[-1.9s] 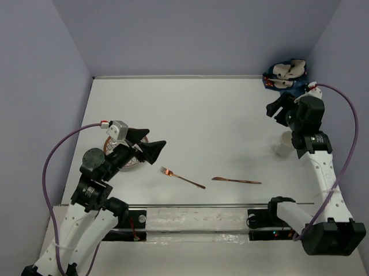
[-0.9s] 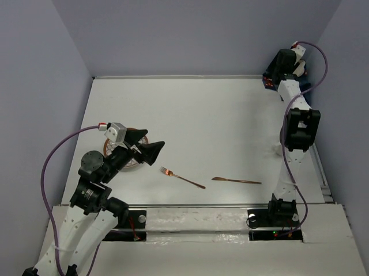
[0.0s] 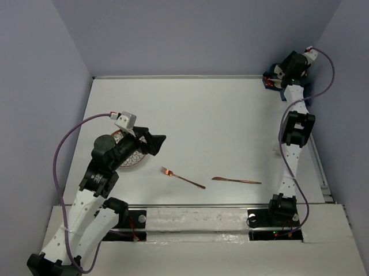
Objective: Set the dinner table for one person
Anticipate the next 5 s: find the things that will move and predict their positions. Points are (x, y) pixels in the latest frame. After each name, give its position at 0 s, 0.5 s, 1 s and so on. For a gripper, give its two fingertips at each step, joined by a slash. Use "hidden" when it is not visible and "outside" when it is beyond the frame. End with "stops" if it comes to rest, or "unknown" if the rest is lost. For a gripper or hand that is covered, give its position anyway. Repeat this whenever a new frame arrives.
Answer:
blue patterned cloth placemat: (288, 78) (287, 79) (251, 74) (206, 111) (203, 119) (204, 120) (205, 121) (205, 122) (194, 124) (181, 130) (175, 133)
robot's left gripper: (149, 128)/(165, 135) (149, 128)/(165, 135) (144, 126)/(161, 132) (140, 125)/(156, 127) (164, 136)/(173, 134) (167, 143)/(176, 140) (171, 136)/(178, 133) (172, 133)/(174, 132) (166, 123)/(166, 123) (155, 119)/(155, 119) (156, 122)/(156, 122)
robot's right gripper: (286, 61)/(294, 67) (283, 65)/(283, 65) (255, 32)/(255, 32) (210, 134)/(210, 134) (212, 139)/(222, 139) (219, 140)/(228, 140) (217, 145)/(225, 144) (216, 146)/(225, 145) (224, 143)/(234, 143) (218, 128)/(230, 130) (195, 132)/(203, 133)

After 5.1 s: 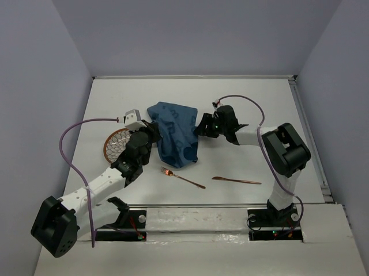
blue patterned cloth placemat: (175, 133) (176, 132) (199, 118) (201, 114) (203, 89) (206, 76) (204, 109) (204, 118) (203, 121) stops
robot's left gripper: (156, 122)/(156, 122) (156, 121)/(156, 121) (147, 112)/(147, 112) (140, 95)/(140, 95) (136, 48)/(136, 48) (137, 73)/(137, 73) (149, 125)/(149, 125) (147, 134)/(147, 134) (145, 140)/(148, 138) (138, 133)/(147, 128) (118, 111)/(131, 108)
robot's right gripper: (193, 133)/(200, 134) (195, 128)/(195, 128) (237, 91)/(237, 91) (256, 91)/(256, 91) (270, 34)/(270, 34) (265, 78)/(265, 78) (259, 119)/(259, 119) (260, 133)/(260, 133) (263, 132)/(263, 132) (252, 129)/(258, 131) (172, 148)/(173, 148)

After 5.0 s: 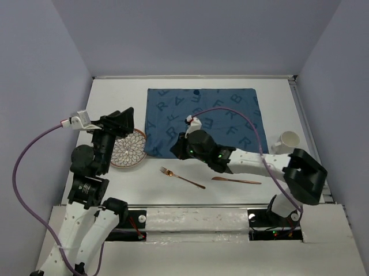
floral plate with brown rim: (126, 148) (126, 148) (126, 148) (115, 156) (129, 147) (186, 111) (198, 112) (199, 116) (201, 118) (204, 120) (204, 120)
robot's left gripper: (118, 111)/(131, 108) (107, 115)/(124, 111) (105, 117)/(123, 115) (107, 117)/(124, 115) (104, 118)/(122, 115) (105, 117)/(123, 115) (109, 117)/(128, 114) stops
robot's right gripper: (171, 148)/(173, 148) (139, 156)/(149, 155) (137, 158)/(144, 159) (131, 157)/(131, 157) (140, 149)/(140, 149) (209, 111)/(209, 111) (213, 119)/(213, 119) (215, 124)/(215, 124) (217, 126)/(217, 127) (216, 118)/(224, 126) (227, 117)/(240, 124)

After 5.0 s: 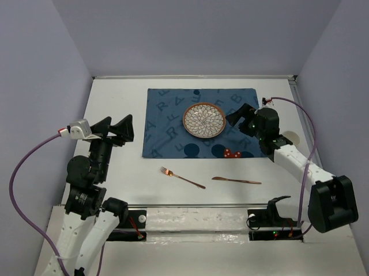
white mug: (287, 144) (287, 144) hidden (285, 143) (284, 142) (285, 141) (285, 140) (283, 135) (268, 121) (248, 104) (242, 98)
robot's left gripper: (110, 116)/(130, 114) (113, 116)/(133, 114) (114, 117)/(133, 115) (116, 117)/(135, 117) (117, 118)/(137, 118) (118, 117)/(137, 118) (119, 116)/(139, 115) (119, 116)/(139, 115) (121, 116)/(141, 115) (120, 116)/(140, 117) (123, 116)/(142, 119)
robot's right gripper: (226, 117)/(238, 123) (247, 119)/(260, 125) (273, 122)/(287, 129) (286, 131)/(296, 139) (282, 131)/(289, 136) (278, 125)/(288, 132) (279, 130)/(281, 131) (282, 126)/(283, 126) (262, 110)/(263, 110) (242, 94)/(243, 94) (236, 91)/(237, 91)

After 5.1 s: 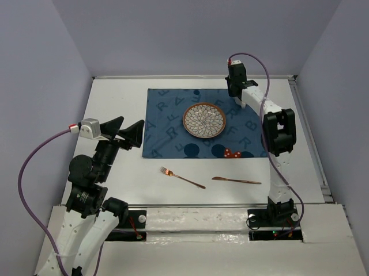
copper fork: (182, 178) (182, 178) (182, 178) (182, 178) (182, 178) (181, 178) (179, 175) (172, 145) (168, 116) (171, 120) (173, 124)
robot's left gripper: (123, 116)/(142, 119) (123, 116)/(142, 119) (119, 116)/(139, 117) (114, 116)/(135, 115) (113, 116)/(134, 115) (113, 117)/(134, 116) stops
robot's right gripper: (236, 91)/(237, 91) (238, 89)/(244, 89) (219, 98)/(229, 96) (178, 171)/(188, 163) (184, 186)/(193, 176) (182, 187)/(190, 177) (177, 177)/(177, 177) (160, 133)/(160, 133) (172, 117)/(172, 117) (173, 122)/(173, 122) (169, 120)/(176, 120)

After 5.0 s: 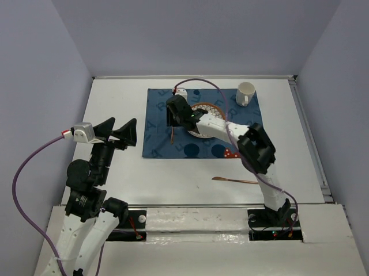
copper knife: (236, 181) (236, 181) (236, 181) (236, 181) (236, 181) (236, 181) (236, 181) (230, 178) (228, 175) stops
robot's right gripper: (169, 120)/(176, 120) (216, 163)/(227, 160) (225, 179)/(243, 175) (224, 181)/(242, 176) (223, 180)/(239, 176) (221, 185)/(236, 181) (224, 183)/(229, 181) (214, 176)/(214, 176) (200, 161)/(207, 159) (219, 177)/(234, 175) (225, 177)/(233, 176)

